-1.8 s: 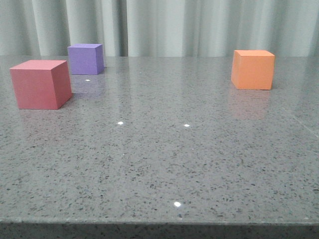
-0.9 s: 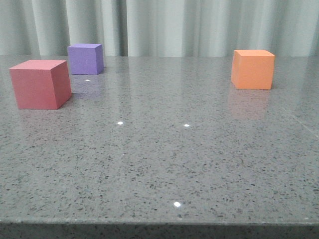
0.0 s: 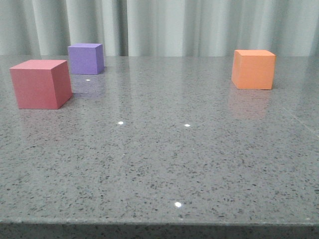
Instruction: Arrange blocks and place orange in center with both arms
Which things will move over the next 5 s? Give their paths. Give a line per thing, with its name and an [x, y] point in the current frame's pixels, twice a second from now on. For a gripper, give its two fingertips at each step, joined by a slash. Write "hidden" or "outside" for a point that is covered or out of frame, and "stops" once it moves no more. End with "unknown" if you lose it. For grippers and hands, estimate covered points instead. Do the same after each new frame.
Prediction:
orange block: [253, 69] [253, 69] [253, 69] [253, 69] [223, 49] [191, 45] [163, 64] [162, 68] stops
right gripper: outside outside [243, 29]/[288, 36] [234, 61]/[275, 65] [205, 41]/[245, 40] [173, 38]/[211, 36] [144, 58]/[180, 57] [136, 59]/[178, 61] outside outside outside

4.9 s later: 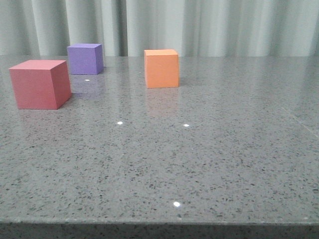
orange block: [162, 68] [162, 68] [162, 68] [162, 68] [162, 68] [162, 68] [162, 68] [162, 68] [162, 68] [155, 48] [148, 29]
left gripper: outside outside outside outside outside outside outside [113, 18]/[162, 10] [137, 36]/[183, 33] [132, 27]/[176, 26] [128, 17]/[168, 19]

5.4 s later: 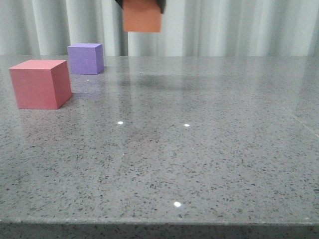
orange block: [143, 13] [77, 16] [64, 44] [71, 64] [72, 68] stops
left gripper: [124, 9]/[162, 13] [56, 12]/[97, 16] [43, 40]/[83, 45] [52, 61]/[89, 66] [51, 63]/[93, 69] outside outside outside outside outside outside

